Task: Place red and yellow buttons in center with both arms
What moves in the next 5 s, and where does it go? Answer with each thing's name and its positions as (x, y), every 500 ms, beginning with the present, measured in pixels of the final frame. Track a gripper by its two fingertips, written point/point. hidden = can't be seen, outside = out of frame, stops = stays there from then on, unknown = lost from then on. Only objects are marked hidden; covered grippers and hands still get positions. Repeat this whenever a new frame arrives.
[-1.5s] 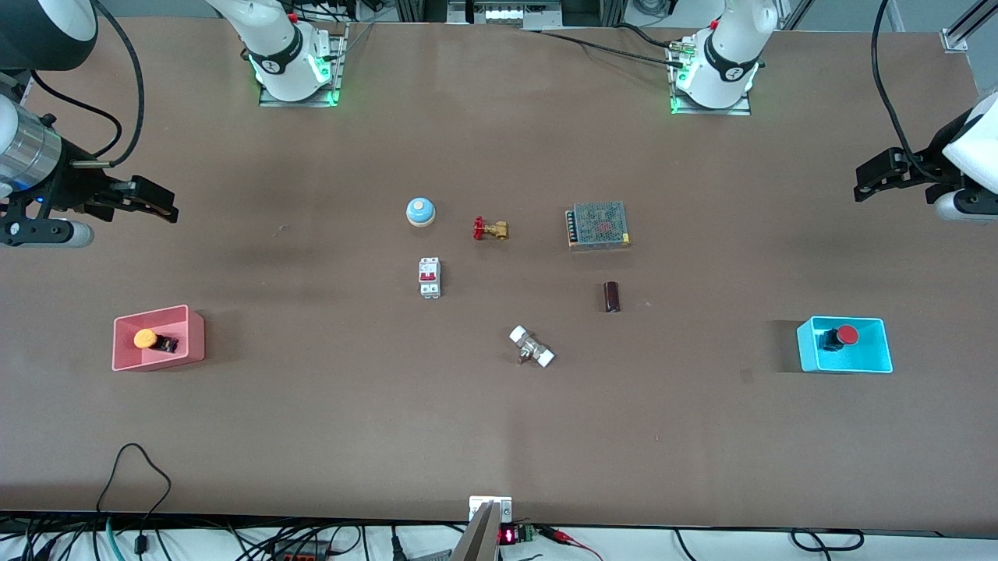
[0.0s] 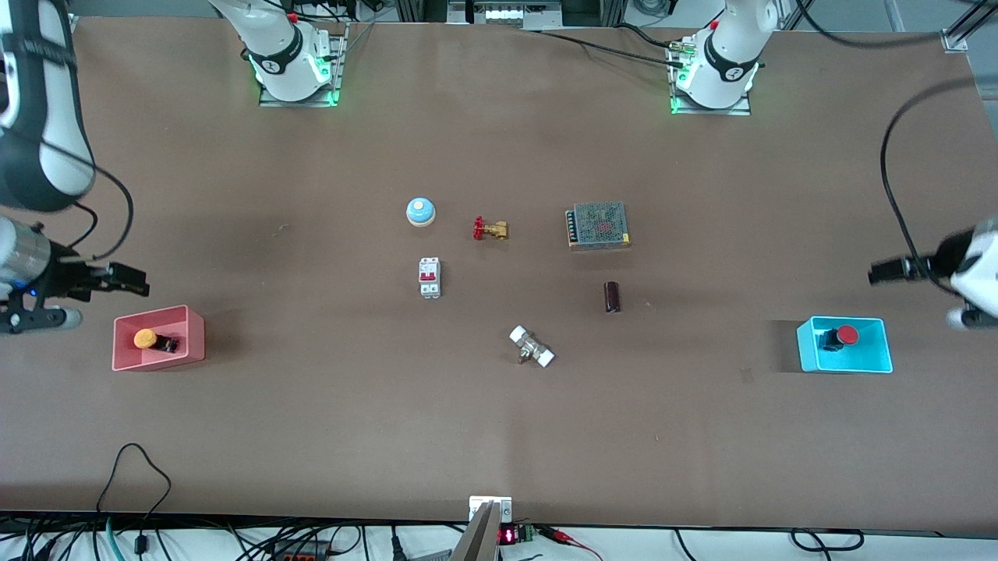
yellow push button: (153, 340) (153, 340) (153, 340) (153, 340) (153, 340) (153, 340) (153, 340) (149, 336) (146, 311) (254, 296) (288, 297)
red push button: (841, 337) (841, 337) (841, 337) (841, 337) (841, 337) (845, 339) (865, 333) (831, 314) (758, 286) (721, 270) (714, 269)
robot's left gripper: (872, 279)/(927, 276) (855, 341)/(901, 339) (834, 343)/(876, 341) (829, 345)/(870, 344) (822, 339)/(856, 339) (831, 341)/(846, 341) (857, 337)/(874, 337) (819, 314)/(836, 314) (744, 285)/(760, 283) (709, 271)/(724, 269) (696, 269)/(710, 267)
robot's right gripper: (91, 297)/(144, 292) (105, 331)/(156, 324) (107, 346)/(157, 337) (116, 349)/(164, 339) (124, 346)/(171, 337) (131, 346)/(173, 337) (143, 345)/(166, 340) (144, 345)/(162, 341) (127, 309)/(147, 304) (257, 301)/(276, 298) (324, 299)/(341, 296)

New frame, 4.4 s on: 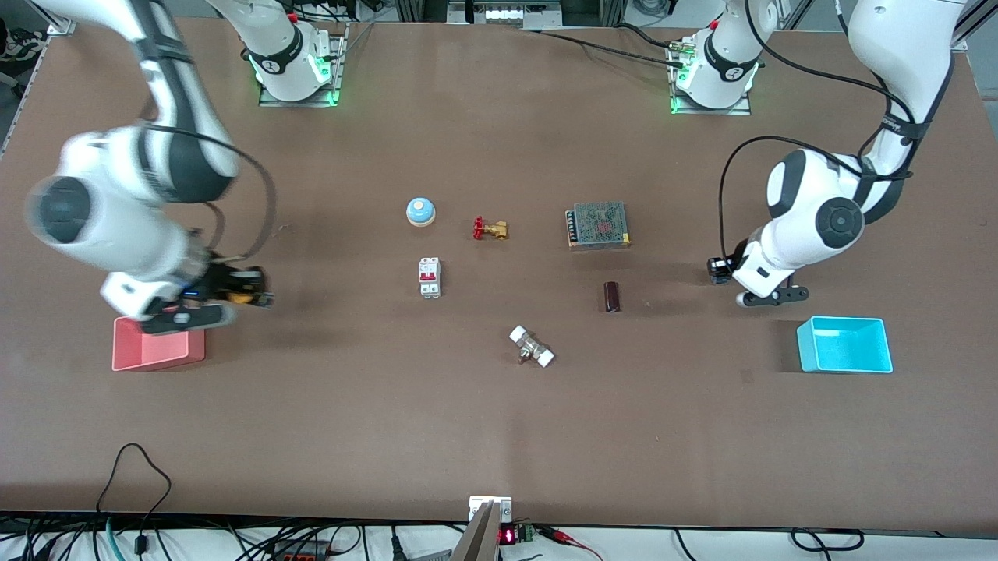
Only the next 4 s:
yellow push button: (249, 296) (283, 297) (317, 297) (346, 298) stops
red push button: (722, 270) (715, 269) (708, 269) stops
robot's left gripper: (713, 272)/(727, 271) (697, 268)/(712, 266) (686, 270)/(712, 268) (704, 273)/(746, 268) (766, 273)/(821, 273) (815, 253)/(878, 256) (841, 242)/(905, 242) (833, 197)/(896, 197) (830, 197)/(893, 199)
robot's right gripper: (239, 299)/(258, 296) (318, 299)/(335, 296) (337, 302)/(354, 300) (326, 305)/(361, 300) (257, 302)/(307, 300) (132, 246)/(190, 250) (83, 226)/(137, 230) (108, 223)/(167, 221) (100, 221)/(159, 220)

